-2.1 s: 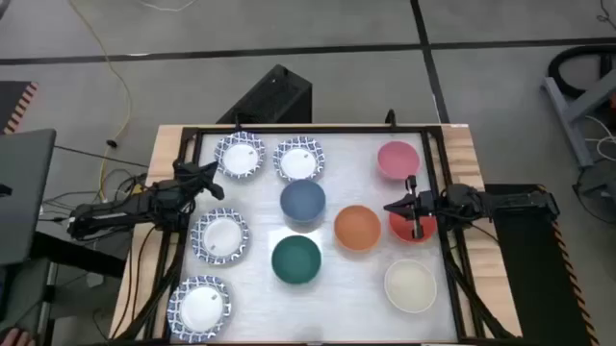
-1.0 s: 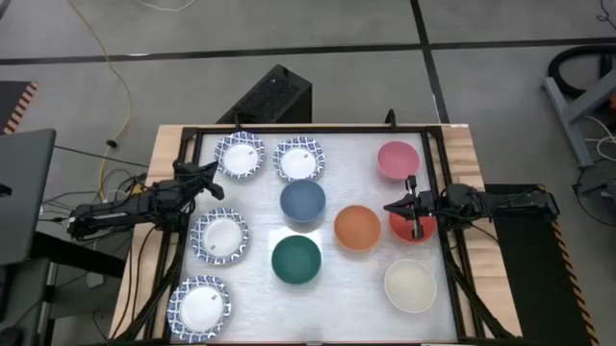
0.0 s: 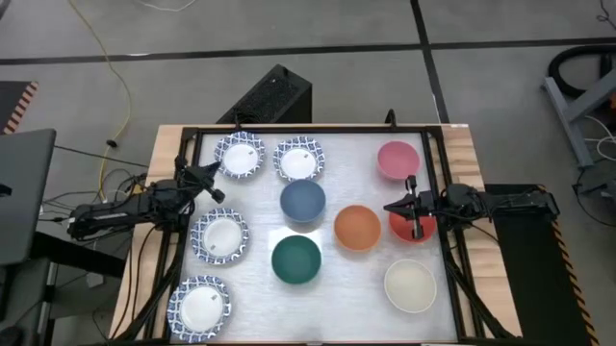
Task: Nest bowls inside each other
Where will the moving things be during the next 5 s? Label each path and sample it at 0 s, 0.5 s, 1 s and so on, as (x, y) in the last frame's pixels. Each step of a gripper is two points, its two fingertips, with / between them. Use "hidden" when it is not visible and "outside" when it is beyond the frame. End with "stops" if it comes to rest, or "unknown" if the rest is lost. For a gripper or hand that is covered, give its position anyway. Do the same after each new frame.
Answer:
robot's left gripper: (221, 162)/(221, 162) (238, 186)/(238, 186) (240, 207)/(240, 207) (238, 185)/(238, 185) (238, 183)/(238, 183) (227, 172)/(228, 180) (236, 161)/(241, 172) (242, 159)/(247, 171) (234, 166)/(239, 177) (225, 198)/(227, 210) (229, 199)/(231, 211)
robot's right gripper: (383, 209)/(383, 207) (384, 206)/(384, 204) (386, 202)/(386, 201) (385, 204)/(385, 202) (393, 195)/(393, 193) (407, 184)/(406, 176) (394, 169)/(398, 153) (366, 167)/(373, 154) (347, 173)/(353, 160) (342, 176)/(347, 163) (341, 179)/(346, 166)

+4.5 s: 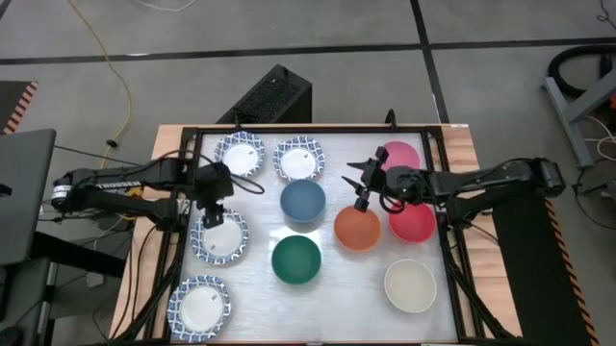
blue patterned paper bowl: (219, 236) (219, 236) (219, 236) (219, 239) (226, 240) (245, 222) (266, 191) (282, 173) (290, 165) (294, 155) (295, 147)
robot's left gripper: (225, 198)/(227, 210) (229, 199)/(231, 211) (233, 201)/(235, 212) (234, 211)/(234, 220) (236, 215)/(236, 215) (246, 196)/(246, 196) (258, 170)/(258, 170) (273, 151)/(273, 151) (279, 144)/(279, 144) (275, 140)/(277, 145) (262, 129)/(269, 144)
robot's right gripper: (342, 176)/(347, 163) (341, 179)/(346, 166) (341, 179)/(346, 166) (341, 179)/(346, 166) (341, 179)/(346, 166) (341, 178)/(346, 166) (334, 175)/(340, 164) (313, 173)/(318, 161) (313, 169)/(317, 159) (315, 158)/(315, 157) (327, 130)/(327, 130)

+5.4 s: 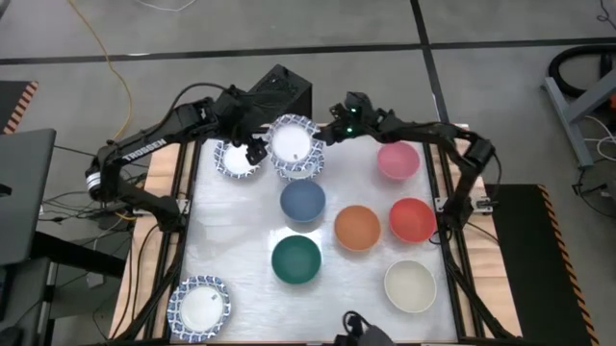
blue patterned paper bowl: (294, 142) (299, 146) (299, 153) (300, 156) (298, 159) (297, 159) stops
robot's left gripper: (259, 127)/(267, 141) (257, 124)/(265, 136) (253, 128)/(261, 138) (249, 125)/(258, 135) (242, 124)/(252, 134) (233, 125)/(244, 134) (230, 134)/(240, 142) (225, 133)/(235, 139) (221, 131)/(232, 138) (223, 131)/(233, 138) (228, 143)/(237, 149)
robot's right gripper: (312, 136)/(312, 136) (317, 137)/(317, 137) (315, 145)/(315, 145) (312, 148)/(314, 147) (309, 147)/(315, 144) (313, 146)/(320, 141) (312, 149)/(318, 143) (310, 153)/(316, 147) (312, 154)/(317, 147) (315, 148)/(321, 142) (314, 149)/(320, 142)

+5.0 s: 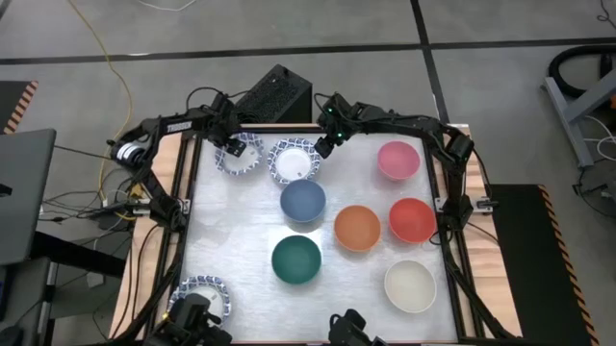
blue patterned paper bowl: (239, 153) (240, 146) (241, 140) (243, 133) (248, 127) (253, 127) (258, 129) (265, 133) (277, 140) (289, 147) (295, 147)
robot's left gripper: (228, 143)/(237, 149) (234, 149)/(234, 149) (228, 137)/(228, 137) (228, 122)/(228, 122) (234, 118)/(234, 118) (238, 117)/(238, 117) (240, 117)/(240, 117) (247, 119)/(247, 119) (247, 119)/(251, 123) (243, 121)/(253, 133) (243, 119)/(253, 133)
robot's right gripper: (314, 149)/(320, 142) (313, 149)/(320, 142) (310, 144)/(317, 139) (288, 137)/(292, 132) (276, 135)/(278, 128) (277, 128)/(281, 122) (279, 124)/(284, 119) (281, 128)/(284, 126) (290, 141)/(290, 141) (309, 147)/(309, 147) (310, 139)/(310, 139)

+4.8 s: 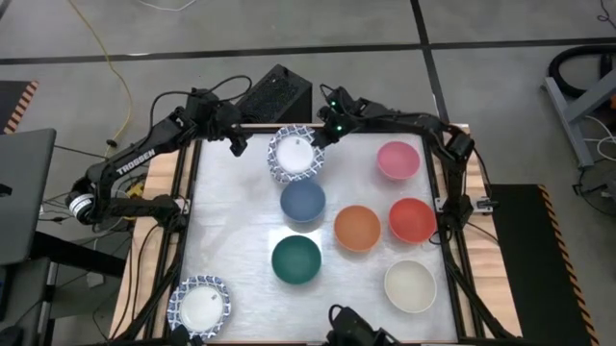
robot's right gripper: (311, 144)/(311, 143) (309, 134)/(309, 134) (309, 136)/(309, 136) (308, 144)/(309, 144) (305, 146)/(310, 142) (311, 138)/(317, 136) (322, 142)/(322, 142) (318, 154)/(318, 154) (320, 147)/(321, 147) (317, 162)/(317, 161) (313, 163)/(313, 163)

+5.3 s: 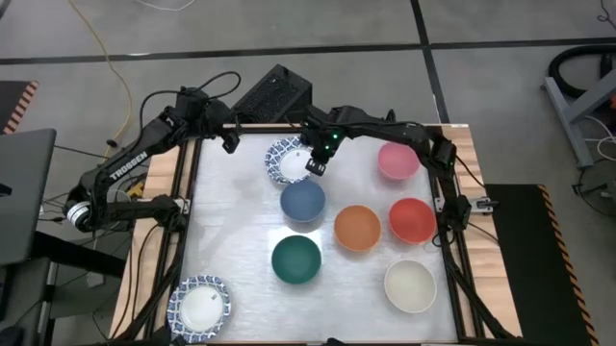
robot's left gripper: (232, 118)/(243, 130) (232, 118)/(243, 130) (239, 120)/(248, 132) (245, 125)/(252, 137) (245, 127)/(252, 139) (249, 128)/(255, 140) stops
robot's right gripper: (313, 164)/(313, 163) (313, 167)/(313, 167) (301, 157)/(301, 156) (305, 155)/(305, 155) (327, 148)/(327, 147) (338, 156)/(338, 156) (312, 175)/(312, 174) stops

